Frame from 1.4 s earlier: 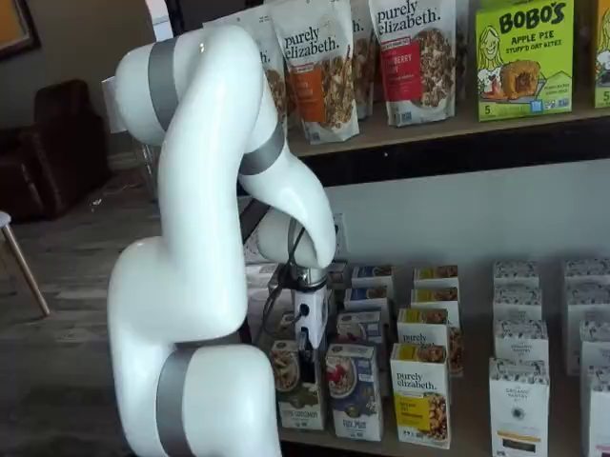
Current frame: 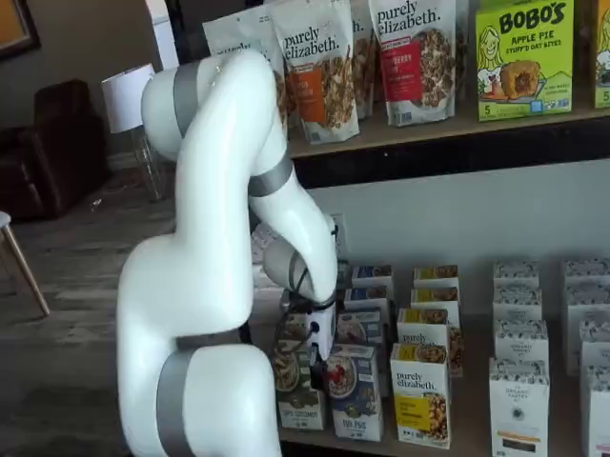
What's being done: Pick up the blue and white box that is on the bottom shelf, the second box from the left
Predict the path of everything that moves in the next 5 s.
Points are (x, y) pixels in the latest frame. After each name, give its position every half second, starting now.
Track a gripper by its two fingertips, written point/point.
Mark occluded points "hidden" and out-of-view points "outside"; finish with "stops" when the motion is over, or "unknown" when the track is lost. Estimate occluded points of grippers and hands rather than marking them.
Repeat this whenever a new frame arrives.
gripper: (319, 385)/(327, 352) (324, 380)/(332, 348) (327, 382)/(335, 350) (330, 372)/(337, 341) (334, 366)/(341, 336) (340, 364)/(346, 335) (343, 366)/(349, 337) (344, 370)/(350, 343) (344, 373)/(350, 347) (345, 375)/(351, 349) (347, 373)/(351, 354)

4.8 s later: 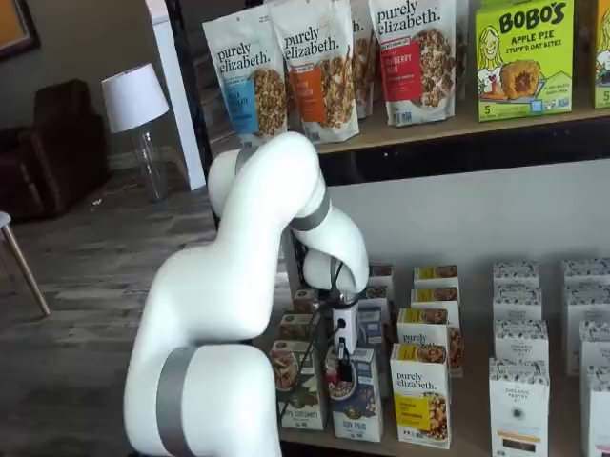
blue and white Flax Plus box: (355, 394) (354, 394) (354, 394) (352, 396) (350, 398) (345, 404) (338, 412) (333, 419) (326, 414) (319, 402) (315, 394)
gripper: (347, 373)/(351, 354) (347, 373)/(352, 354) (346, 373)/(350, 356) (347, 372)/(350, 359) (344, 373)/(347, 361) (338, 379)/(341, 366) (331, 388)/(334, 374) (326, 395)/(329, 380) (317, 392)/(322, 376) (309, 377)/(314, 362) (308, 357)/(313, 342)

